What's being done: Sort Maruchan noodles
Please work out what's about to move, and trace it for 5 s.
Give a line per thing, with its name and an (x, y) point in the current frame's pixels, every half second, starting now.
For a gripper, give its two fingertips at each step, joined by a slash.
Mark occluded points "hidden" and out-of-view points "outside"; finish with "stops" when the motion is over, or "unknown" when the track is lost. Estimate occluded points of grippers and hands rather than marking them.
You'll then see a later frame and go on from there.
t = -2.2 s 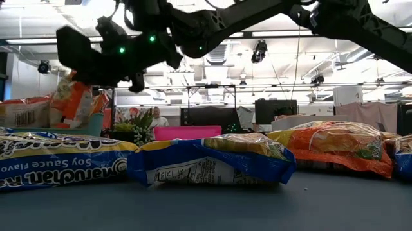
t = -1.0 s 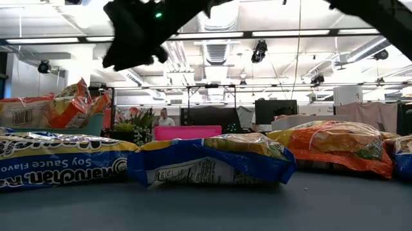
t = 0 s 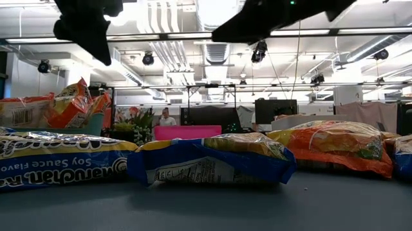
orange noodle packet: (70, 108) (66, 109) (58, 112) (63, 112) stops
robot's left gripper: (109, 65)/(109, 65) (82, 78)/(82, 78) (57, 95)/(57, 95) (63, 91)/(63, 91) (105, 69)/(105, 69) (148, 39)/(148, 39) (157, 63)/(157, 63) (162, 58)/(162, 58) (169, 49)/(169, 49) (194, 37)/(194, 37) (218, 44)/(218, 44)
robot's right gripper: (212, 36)/(212, 39) (221, 29)/(221, 33) (221, 32)/(220, 35) (221, 32)/(220, 35) (229, 48)/(229, 55) (269, 54)/(270, 63) (393, 78)/(394, 79) (371, 123)/(371, 123) (341, 118)/(341, 118) (354, 132)/(354, 132) (268, 104)/(268, 104)

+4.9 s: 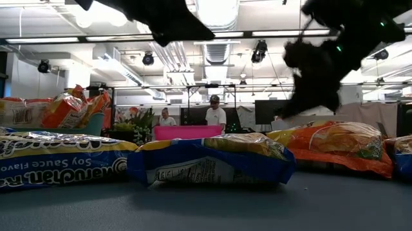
robot's left gripper: (213, 38)/(213, 38) (241, 62)/(241, 62) (248, 74)/(248, 74) (248, 81)/(248, 81) (249, 103)/(249, 103) (253, 130)/(253, 130) (248, 135)/(248, 135) (248, 147)/(248, 147) (241, 158)/(241, 158) stops
robot's right gripper: (281, 118)/(281, 118) (301, 121)/(301, 121) (340, 124)/(340, 124) (293, 133)/(293, 133) (298, 112)/(299, 112) (295, 110)/(307, 120) (290, 114)/(306, 131) (290, 120)/(305, 139) (275, 132)/(292, 149) (269, 125)/(284, 142) (269, 111)/(282, 129)

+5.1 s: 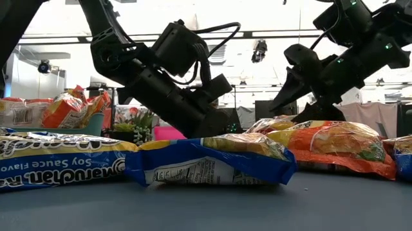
red noodle packet: (281, 133) (281, 133) (271, 123) (269, 88) (291, 62) (298, 76) (303, 101) (299, 120) (300, 123) (302, 127) (302, 127)
robot's left gripper: (242, 157)/(242, 157) (241, 157)/(241, 157) (242, 155)/(242, 155) (231, 90)/(231, 90) (189, 30)/(189, 30) (165, 25)/(165, 25) (167, 31)/(167, 31) stops
robot's right gripper: (269, 111)/(283, 129) (257, 126)/(270, 141) (257, 128)/(262, 135) (257, 77)/(260, 85) (290, 57)/(292, 59) (297, 74)/(297, 75) (300, 99)/(297, 99) (301, 119)/(298, 118) (298, 119)/(295, 118) (289, 105)/(287, 102) (269, 76)/(269, 78)

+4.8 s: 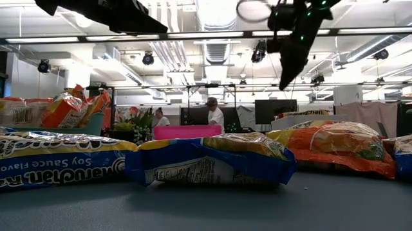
orange noodle packet: (333, 148) (333, 148) (333, 148) (333, 148) (308, 148) (267, 147) (251, 147) (239, 147) (220, 148) (205, 149) (205, 149)
blue noodle packet: (404, 157) (404, 157) (404, 157) (404, 157) (388, 156) (353, 152) (336, 150) stops
robot's left gripper: (167, 31)/(167, 31) (168, 27)/(168, 27) (186, 36)/(186, 36) (191, 32)/(191, 32) (191, 32)/(191, 32) (196, 38)/(196, 38) (226, 59)/(226, 59) (260, 92)/(260, 92) (228, 141)/(228, 141) (235, 102)/(235, 102) (295, 108)/(295, 108)
robot's right gripper: (279, 88)/(280, 89) (272, 58)/(270, 62) (306, 64)/(298, 72) outside outside (303, 94)/(299, 95) (343, 110)/(344, 113) (353, 129)/(356, 131) (346, 125)/(349, 128) (341, 120)/(348, 127) (338, 122)/(348, 137)

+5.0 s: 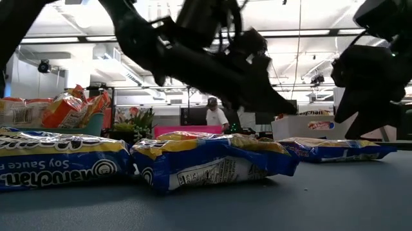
blue noodle packet: (336, 150) (335, 150) (334, 147) (332, 144) (331, 143) (331, 142) (321, 131) (304, 113) (288, 95) (283, 109) (283, 111)
robot's left gripper: (295, 108)/(295, 108) (309, 135)/(309, 135) (301, 144)/(301, 144) (298, 150)/(298, 150) (297, 151)/(297, 151) (297, 151)/(297, 151) (299, 142)/(299, 142) (286, 98)/(286, 98) (252, 52)/(252, 52) (253, 60)/(256, 56) (259, 99)/(267, 97)
robot's right gripper: (338, 122)/(348, 137) (343, 128)/(355, 146) (336, 126)/(349, 145) (328, 127)/(340, 147) (318, 126)/(329, 147) (314, 129)/(323, 146) (312, 128)/(315, 135) (305, 107)/(305, 107) (288, 80)/(288, 80) (282, 94)/(282, 94) (281, 98)/(281, 98)

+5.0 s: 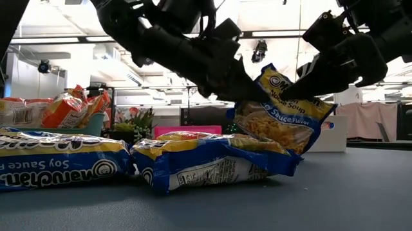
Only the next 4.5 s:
blue noodle packet: (283, 111) (278, 102) (267, 89) (199, 73) (174, 81) (171, 98) (172, 108) (173, 112) (172, 119) (173, 121)
robot's left gripper: (259, 99)/(267, 97) (261, 99)/(265, 98) (250, 74)/(253, 73) (184, 60)/(187, 62) (164, 73)/(168, 73) (166, 87)/(170, 87) (170, 96)/(174, 96) (168, 98)/(173, 98) (169, 109)/(174, 109) (170, 112)/(175, 113)
robot's right gripper: (281, 98)/(281, 98) (281, 94)/(279, 95) (278, 43)/(273, 50) outside/(279, 2) (274, 6)/(275, 13) (274, 15)/(275, 21) stops

